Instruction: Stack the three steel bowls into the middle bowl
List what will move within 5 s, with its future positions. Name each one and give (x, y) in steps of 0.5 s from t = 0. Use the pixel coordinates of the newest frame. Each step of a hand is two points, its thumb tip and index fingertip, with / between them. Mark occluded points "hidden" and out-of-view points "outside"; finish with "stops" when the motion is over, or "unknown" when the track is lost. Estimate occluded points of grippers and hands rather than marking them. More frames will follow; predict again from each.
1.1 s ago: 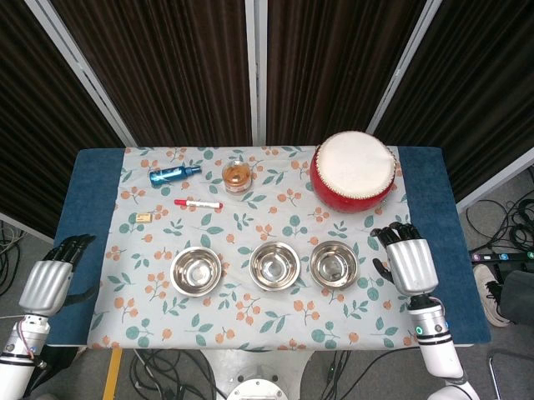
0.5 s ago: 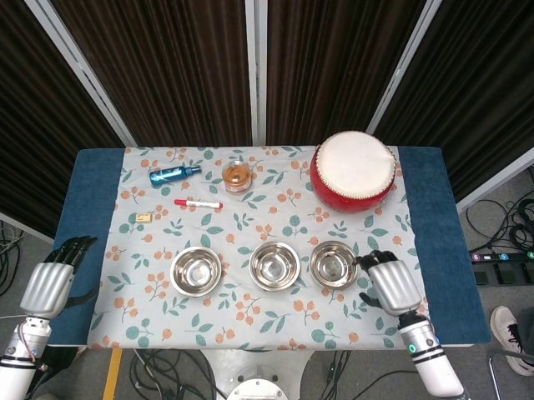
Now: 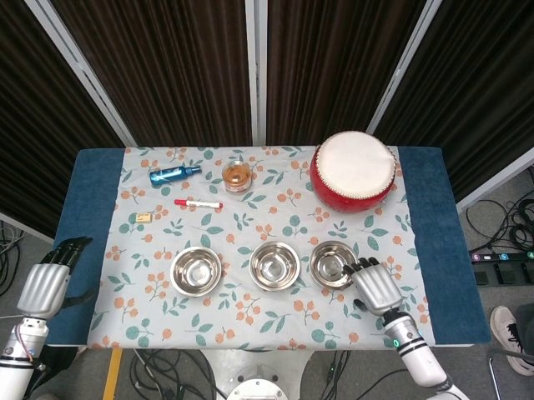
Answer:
steel bowl: (334, 264) (334, 264) (337, 262) (330, 254) (286, 255) (270, 261) stops
left hand: (95, 289)/(93, 238) (96, 287)/(94, 238) (98, 287)/(96, 238) (98, 288)/(96, 237) (90, 288)/(87, 238) (86, 289)/(83, 236) (100, 291)/(101, 241) (150, 306)/(168, 267) (183, 305)/(205, 278) (191, 299)/(209, 276) (194, 295)/(210, 276)
right hand: (355, 302)/(342, 272) (339, 292)/(325, 265) (333, 285)/(322, 263) (323, 280)/(312, 260) (283, 283)/(270, 260) (270, 282)/(256, 262) (289, 279)/(265, 242) (316, 257)/(299, 212) (338, 242)/(328, 195) (350, 237)/(343, 188) (357, 235)/(352, 185)

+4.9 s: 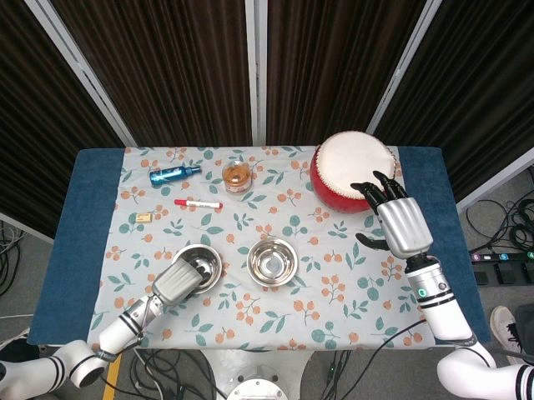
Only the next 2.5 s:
steel bowl: (197, 269) (203, 268) (215, 262) (264, 261) (275, 261) (272, 261)
left hand: (194, 296)/(209, 276) (196, 293)/(213, 275) (210, 288)/(225, 270) (260, 288)/(274, 272) (264, 285)/(285, 265) (209, 254)/(227, 228)
right hand: (356, 235)/(350, 185) (361, 233)/(357, 184) (368, 226)/(370, 173) (390, 206)/(411, 145) (394, 210)/(413, 150) (387, 229)/(398, 170)

